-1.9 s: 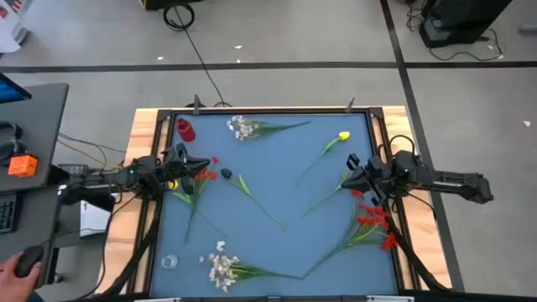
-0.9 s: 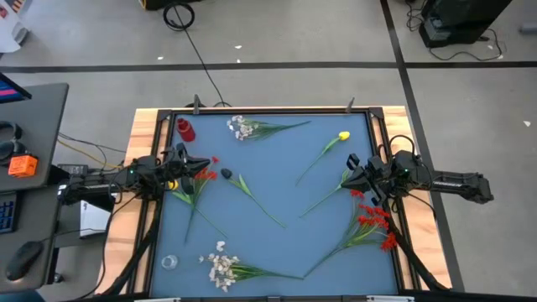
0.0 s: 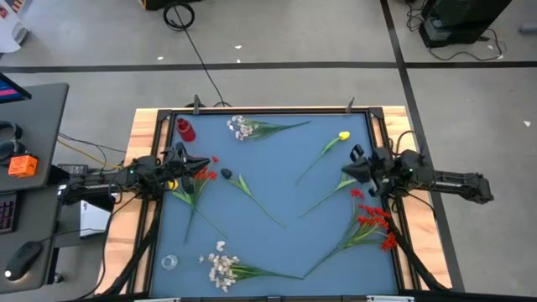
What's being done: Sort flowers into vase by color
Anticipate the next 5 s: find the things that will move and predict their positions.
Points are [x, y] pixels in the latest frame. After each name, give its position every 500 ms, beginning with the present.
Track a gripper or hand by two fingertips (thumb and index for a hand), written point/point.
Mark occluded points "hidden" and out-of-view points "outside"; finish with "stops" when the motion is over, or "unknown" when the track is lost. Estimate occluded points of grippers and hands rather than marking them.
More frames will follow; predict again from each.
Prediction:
yellow tulip: [326, 151] [326, 151] [326, 151] [326, 151] [326, 151] [326, 151] [326, 151] [321, 147] [303, 139] [279, 137] [261, 135]
robot's left gripper: [209, 160]/[210, 161] [209, 159]/[209, 160] [209, 159]/[209, 160] [208, 153]/[209, 155] [213, 152]/[216, 156] [215, 151]/[219, 155] [216, 151]/[220, 156] [216, 151]/[220, 155] [227, 151]/[230, 155] [242, 157]/[244, 162] [247, 153]/[249, 165]
robot's right gripper: [342, 168]/[341, 167] [361, 140]/[361, 140] [340, 141]/[340, 140] [326, 149]/[327, 149] [324, 154]/[330, 158] [330, 153]/[337, 157] [324, 146]/[330, 150] [321, 145]/[322, 146] [298, 136]/[298, 136] [274, 141]/[274, 141] [259, 137]/[259, 136]

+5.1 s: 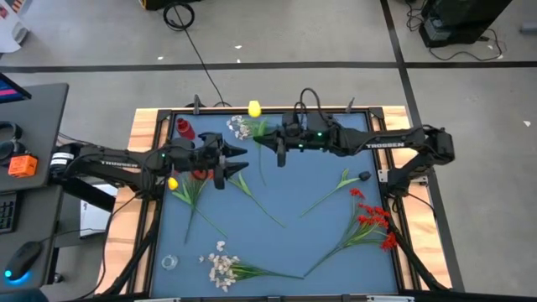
yellow tulip: [258, 134] [248, 129] [248, 127] [248, 129] [247, 130] [237, 120] [213, 118] [184, 99] [168, 86] [154, 80] [157, 81]
robot's left gripper: [248, 152]/[249, 165] [247, 150]/[248, 163] [247, 147]/[247, 160] [246, 144]/[246, 153] [256, 142]/[256, 150] [248, 136]/[248, 136] [220, 127]/[221, 127] [192, 103]/[193, 104] [178, 90]/[178, 90] [164, 85]/[165, 85] [167, 86]/[168, 86]
robot's right gripper: [253, 138]/[254, 137] [244, 134]/[244, 133] [244, 132]/[244, 130] [244, 135]/[244, 134] [244, 137]/[244, 135] [250, 136]/[251, 131] [300, 132]/[301, 127] [316, 140]/[318, 136] [302, 132]/[304, 129] [298, 129]/[299, 126] [298, 127]/[300, 124]

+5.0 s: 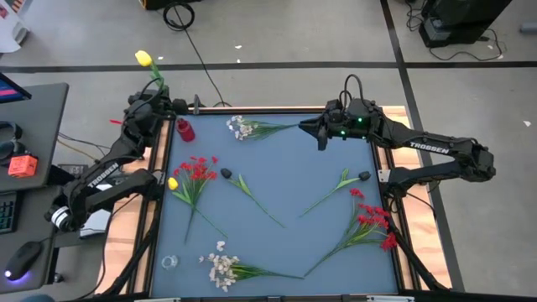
yellow tulip: [157, 81] [160, 90] [166, 102] stops
robot's left gripper: [167, 86]/[168, 86] [168, 94]/[170, 94] [169, 104]/[176, 104] [166, 113]/[178, 113] [170, 131]/[181, 132] [206, 150]/[213, 150] [222, 163]/[230, 164] [241, 177]/[248, 180] [243, 192]/[248, 198] [232, 202]/[237, 208] [224, 206]/[230, 212]
robot's right gripper: [298, 127]/[300, 124] [298, 128]/[299, 125] [299, 129]/[301, 126] [316, 142]/[319, 141] [324, 155]/[331, 154] [326, 164]/[333, 164] [317, 161]/[324, 159] [323, 183]/[331, 181] [328, 203]/[338, 204] [325, 209]/[335, 211] [323, 235]/[333, 236]

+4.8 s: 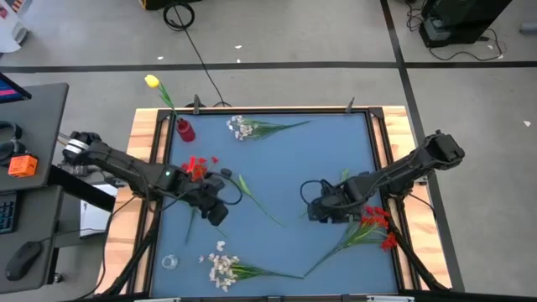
white flower bunch: [258, 128] [258, 128] [258, 128] [258, 128] [258, 128] [258, 128] [254, 116] [250, 104] [246, 99] [241, 104] [236, 110]
human hand: outside outside outside outside [314, 294]/[319, 280] [307, 285]/[313, 271] outside outside outside outside outside
robot's left gripper: [222, 204]/[227, 211] [223, 203]/[229, 209] [222, 196]/[228, 202] [233, 172]/[240, 175] [233, 166]/[240, 167] [231, 166]/[239, 167] [231, 164]/[238, 164] [238, 160]/[245, 162] [237, 143]/[246, 149] [243, 124]/[251, 134] [248, 129]/[248, 130]
robot's right gripper: [323, 224]/[333, 224] [320, 223]/[330, 225] [292, 176]/[299, 172] [292, 141]/[295, 133] [283, 133]/[285, 126] [281, 131]/[282, 124] [286, 133]/[286, 132] [277, 127]/[277, 127] [265, 124]/[265, 124] [255, 141]/[255, 140] [254, 141]/[254, 140]

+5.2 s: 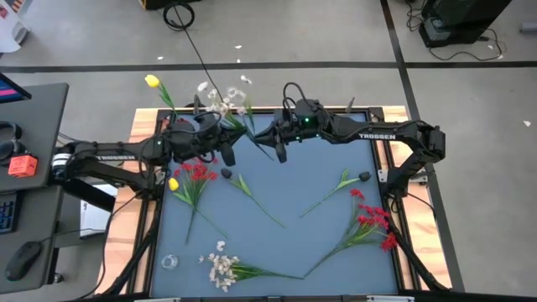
white flower bunch: [234, 112] [197, 104] [159, 95] [157, 87] [159, 88] [164, 92] [163, 98] stops
robot's left gripper: [246, 128]/[246, 128] [200, 113]/[201, 113] [168, 100]/[169, 100] [163, 97]/[163, 97] [164, 100]/[165, 100] [166, 103]/[173, 103] [166, 114]/[178, 115] [154, 131]/[167, 132] [184, 135]/[194, 135] [200, 173]/[209, 173] [208, 200]/[216, 200]
robot's right gripper: [254, 141]/[254, 138] [270, 134]/[273, 130] [274, 126]/[277, 121] [276, 115]/[280, 111] [277, 114]/[281, 110] [279, 118]/[283, 113] [280, 124]/[286, 121] [278, 129]/[283, 127] [281, 131]/[286, 129] [286, 146]/[291, 143] [286, 175]/[290, 169]

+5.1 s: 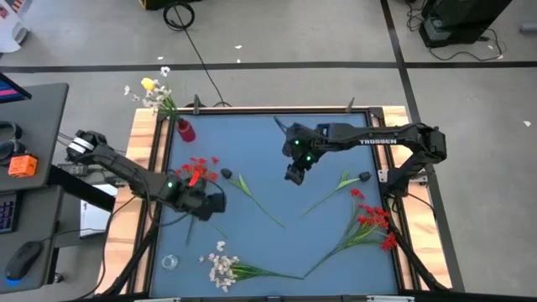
white flower bunch: [238, 270] [238, 270] [238, 270] [238, 270] [238, 270] [238, 270] [238, 270] [239, 270] [240, 268] [236, 260] [232, 253]
robot's left gripper: [208, 206]/[217, 206] [194, 213]/[203, 215] [187, 215]/[195, 217] [192, 216]/[198, 218] [195, 218]/[199, 220] [196, 219]/[204, 222] [208, 217]/[213, 223] [219, 222]/[221, 231] [220, 221]/[222, 230] [220, 222]/[223, 229] [220, 214]/[221, 220]
robot's right gripper: [286, 180]/[289, 174] [275, 194]/[279, 188] [275, 214]/[282, 210] [283, 230]/[290, 227] [288, 229]/[296, 226] [286, 229]/[294, 226] [265, 250]/[269, 243] [255, 273]/[253, 261] [262, 276]/[260, 265] [261, 262]/[261, 261] [255, 238]/[255, 238]

